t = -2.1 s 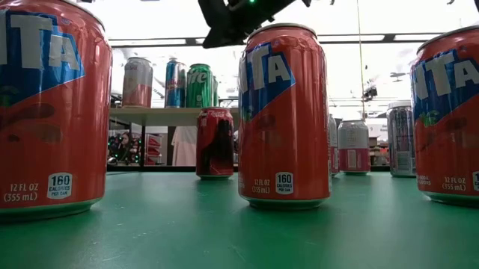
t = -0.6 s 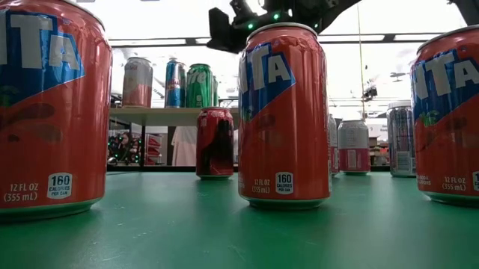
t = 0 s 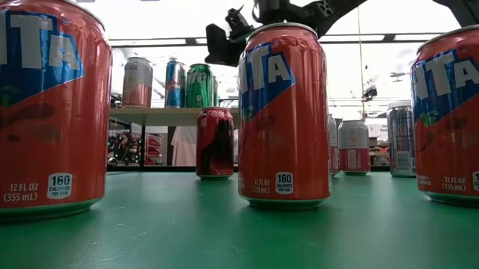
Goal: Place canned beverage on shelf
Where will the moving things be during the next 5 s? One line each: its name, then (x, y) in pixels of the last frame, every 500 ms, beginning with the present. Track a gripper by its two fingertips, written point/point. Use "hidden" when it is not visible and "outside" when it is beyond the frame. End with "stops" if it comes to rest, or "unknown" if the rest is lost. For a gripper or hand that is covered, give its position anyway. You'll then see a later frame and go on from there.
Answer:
robot's right gripper: (205, 60)/(205, 60) (208, 65)/(208, 65) (209, 54)/(209, 54) (207, 60)/(207, 60) (205, 59)/(205, 59) (206, 62)/(206, 62) (198, 57)/(198, 57) (200, 63)/(200, 63) (202, 63)/(202, 63) (205, 33)/(205, 33) (262, 8)/(262, 8)

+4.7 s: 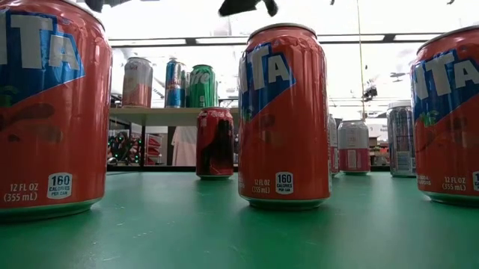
white and pink can: (322, 145) (322, 145) (322, 145) (322, 145) (322, 145) (322, 145) (322, 145) (322, 145) (322, 137) (321, 128) (278, 69)
robot's left gripper: outside outside (168, 3)/outside outside outside outside outside outside outside outside (186, 6)/outside
robot's right gripper: (220, 14)/(220, 14) (293, 32)/(293, 32) (332, 72)/(333, 72) (320, 77)/(323, 78) (314, 86)/(327, 85) (310, 100)/(325, 103) (311, 115)/(324, 116) (316, 122)/(329, 120) (315, 131)/(327, 128) (317, 109)/(328, 112) (287, 32)/(296, 52)

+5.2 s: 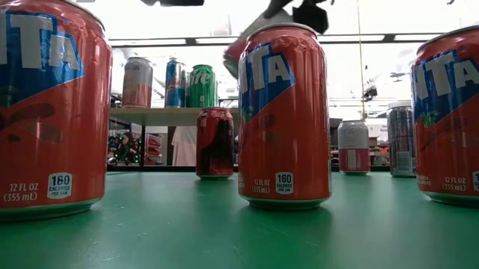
white and pink can: (260, 45) (239, 36) (228, 31) (226, 22) (218, 10) (195, 0) (197, 0) (194, 0) (206, 1) (228, 3) (240, 46)
robot's left gripper: (203, 1)/outside (220, 20)/(228, 17) (218, 36)/(229, 40) (220, 33)/(230, 36) (212, 4)/(224, 2) outside outside outside outside outside outside
robot's right gripper: (267, 16)/(275, 37) (244, 8)/(252, 28) (240, 2)/(248, 23) outside/(246, 19) outside outside outside outside outside outside (227, 31)/(238, 41)

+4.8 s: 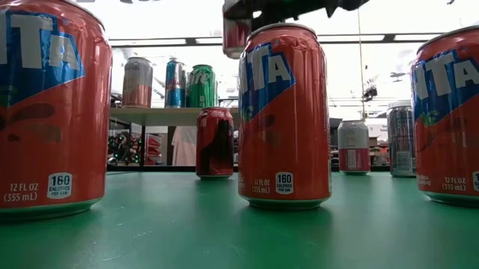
white and pink can: (238, 30) (242, 69) (233, 73) (234, 78) (235, 80) stops
robot's right gripper: (225, 16)/(236, 26) (227, 57)/(239, 66) (220, 63)/(232, 71) (222, 69)/(235, 76) (222, 73)/(236, 80) (222, 73)/(239, 81) (227, 44)/(243, 57) (228, 29)/(238, 38) (229, 38)/(229, 38) (226, 55)/(226, 55) (226, 57)/(226, 57)

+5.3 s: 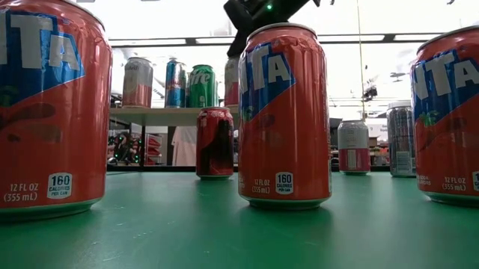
robot's right gripper: (228, 56)/(228, 56) (224, 49)/(224, 49) (223, 59)/(223, 59) (222, 58)/(222, 58) (222, 55)/(222, 55) (230, 45)/(230, 45) (239, 60)/(239, 60) (238, 70)/(238, 70) (242, 75)/(242, 75) (245, 76)/(245, 76) (235, 72)/(235, 72)

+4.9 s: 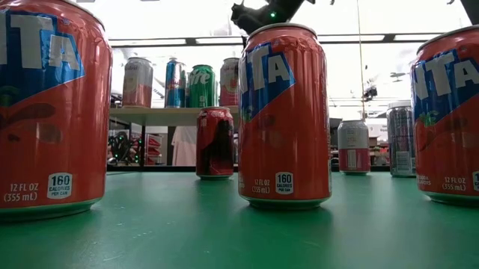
robot's right gripper: (237, 73)/(237, 73) (233, 71)/(233, 71) (230, 69)/(230, 69) (228, 66)/(228, 66) (228, 66)/(228, 66) (228, 66)/(228, 66) (228, 66)/(228, 66) (233, 73)/(233, 73) (232, 80)/(232, 80) (228, 86)/(228, 86) (226, 80)/(226, 80)

